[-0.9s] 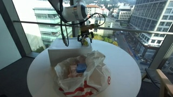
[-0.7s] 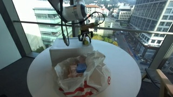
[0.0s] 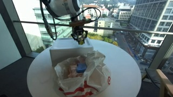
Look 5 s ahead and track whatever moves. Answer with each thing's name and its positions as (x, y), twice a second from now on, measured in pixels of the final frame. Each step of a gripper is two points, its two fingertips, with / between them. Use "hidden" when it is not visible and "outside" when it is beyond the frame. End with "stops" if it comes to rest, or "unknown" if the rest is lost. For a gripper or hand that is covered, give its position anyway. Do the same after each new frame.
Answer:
yellow cylinder block: (81, 41) (75, 51) (78, 66) (76, 65) (71, 66) stops
gripper: (84, 43)/(80, 44) (78, 53)/(73, 53) (81, 68)/(76, 66) (82, 58)/(71, 55) (74, 33)/(64, 34) (79, 30)/(70, 30) (82, 34)/(75, 33) (86, 37)/(79, 36) (86, 40)/(81, 39) (83, 39)/(80, 38) (83, 36)/(80, 36)

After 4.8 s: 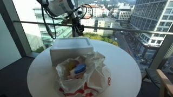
red toy strawberry: (81, 34) (81, 45) (81, 56) (82, 65) (79, 61) (79, 60) (79, 60) (79, 60) (79, 60) (78, 60) (77, 60)
blue block: (80, 68) (80, 68) (80, 69) (80, 69) (80, 69) (80, 68) (80, 68) (80, 68) (80, 68) (78, 68) (76, 68)
gripper: (83, 35)/(79, 35) (81, 41)/(79, 40) (78, 56)/(77, 54) (85, 67)/(82, 63) (75, 60)/(71, 53) (62, 56)/(56, 51) (64, 60)/(57, 56) (65, 66)/(58, 62) (63, 69)/(60, 67) (60, 67)/(59, 66) (59, 58)/(59, 57)

